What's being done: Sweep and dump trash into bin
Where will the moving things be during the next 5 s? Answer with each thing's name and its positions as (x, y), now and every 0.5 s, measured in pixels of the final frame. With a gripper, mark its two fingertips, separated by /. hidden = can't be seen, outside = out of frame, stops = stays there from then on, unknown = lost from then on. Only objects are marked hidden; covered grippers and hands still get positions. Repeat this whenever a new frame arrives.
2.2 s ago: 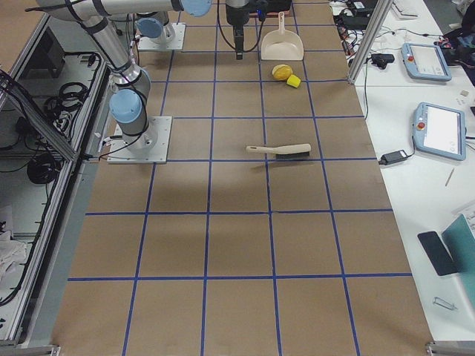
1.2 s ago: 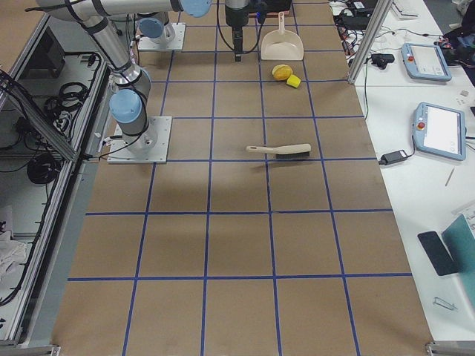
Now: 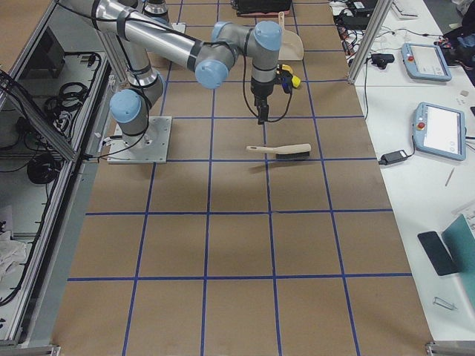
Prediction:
beige hand brush with black bristles: (283, 151) (283, 151) (283, 151) (283, 151) (283, 151) (283, 151) (283, 151) (283, 151) (284, 146) (287, 133) (290, 120)
robot's left gripper: outside (282, 4)/(266, 4) (285, 12)/(270, 12) (285, 18)/(271, 18) (286, 21)/(272, 21) (285, 23)/(272, 23) (283, 24)/(273, 24) stops
robot's right gripper: (258, 109)/(261, 126) (262, 131)/(265, 148) (260, 138)/(263, 155) (257, 141)/(260, 158) (258, 145)/(260, 159) (259, 146)/(261, 158) (259, 146)/(261, 158) (260, 148)/(261, 156) (261, 149)/(262, 154) (268, 138)/(268, 143) (270, 115)/(271, 119)

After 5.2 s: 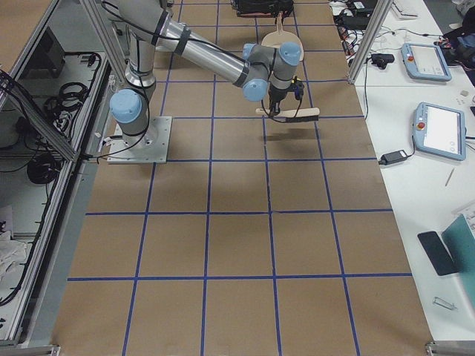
beige hand brush with black bristles: (292, 114) (290, 101) (288, 89) (283, 82) (278, 74) (277, 66) (277, 59) (276, 55) (276, 52) (281, 62) (286, 74)
yellow-orange potato-shaped lump: hidden hidden (282, 72) (280, 68) (279, 64) (278, 57) (278, 51) (277, 48) (277, 45) stops
yellow sponge block: (294, 81) (294, 81) (294, 80) (292, 75) (290, 70) (289, 62) (288, 56) (287, 53) stops
robot's right gripper: (270, 105)/(270, 109) (268, 90)/(268, 94) (267, 84)/(267, 87) (263, 79)/(263, 83) (258, 72)/(258, 75) (259, 62)/(258, 65) (257, 51)/(257, 55) (257, 43)/(256, 46) (258, 48)/(257, 51) (261, 55)/(260, 58) (266, 69)/(265, 73)

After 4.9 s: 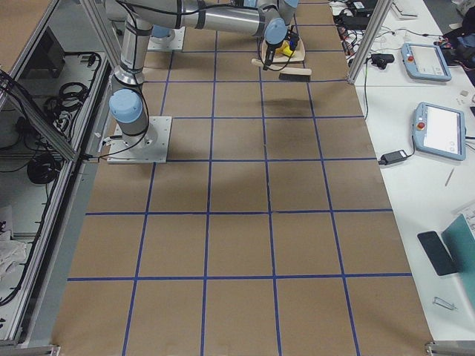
beige hand brush with black bristles: (286, 70) (290, 102) (293, 127) (295, 138) (295, 143) (295, 145) (294, 147) stops
beige dustpan: (283, 44) (284, 38) (285, 29) (287, 16) hidden hidden hidden hidden hidden hidden hidden
yellow-orange potato-shaped lump: (280, 45) (280, 41) (280, 33) (280, 18) hidden hidden hidden hidden hidden hidden hidden
yellow sponge block: (288, 51) (290, 46) (292, 37) (293, 22) hidden hidden hidden hidden hidden hidden hidden
robot's left gripper: (283, 25)/(277, 25) (283, 23)/(278, 24) (283, 16)/(278, 16) outside outside outside outside outside outside outside outside
robot's right gripper: (265, 66)/(265, 70) (267, 97)/(267, 101) (271, 127)/(271, 131) (273, 141)/(273, 146) (273, 144)/(273, 149) (272, 145)/(272, 150) (271, 145)/(272, 150) (271, 146)/(271, 151) (270, 147)/(270, 152) (270, 141)/(271, 155) (272, 130)/(273, 147)

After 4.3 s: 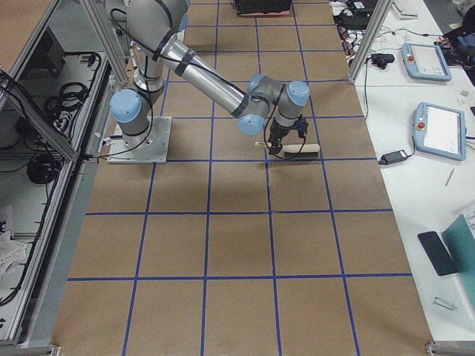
beige dustpan: hidden hidden hidden hidden hidden hidden hidden (281, 9) (282, 18) (284, 32) (282, 39)
robot's left gripper: outside outside outside outside outside outside outside outside outside (286, 13)/(281, 13) (284, 20)/(279, 19)
robot's right gripper: (270, 145)/(270, 153) (271, 137)/(272, 153) (273, 116)/(274, 133) (268, 76)/(268, 91) (256, 47)/(259, 62) (250, 41)/(254, 56) (248, 43)/(252, 58) (246, 43)/(250, 57) stops

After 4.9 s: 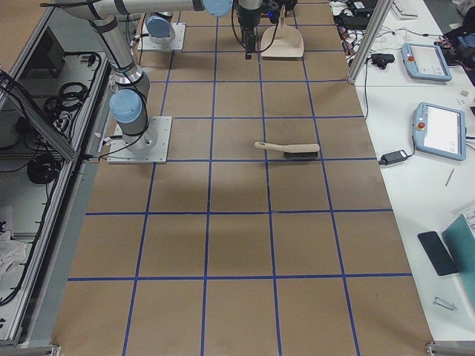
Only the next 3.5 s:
robot's left gripper: (285, 19)/(279, 19) (284, 21)/(278, 21) (285, 22)/(277, 21) (291, 14)/(279, 14) outside outside outside outside

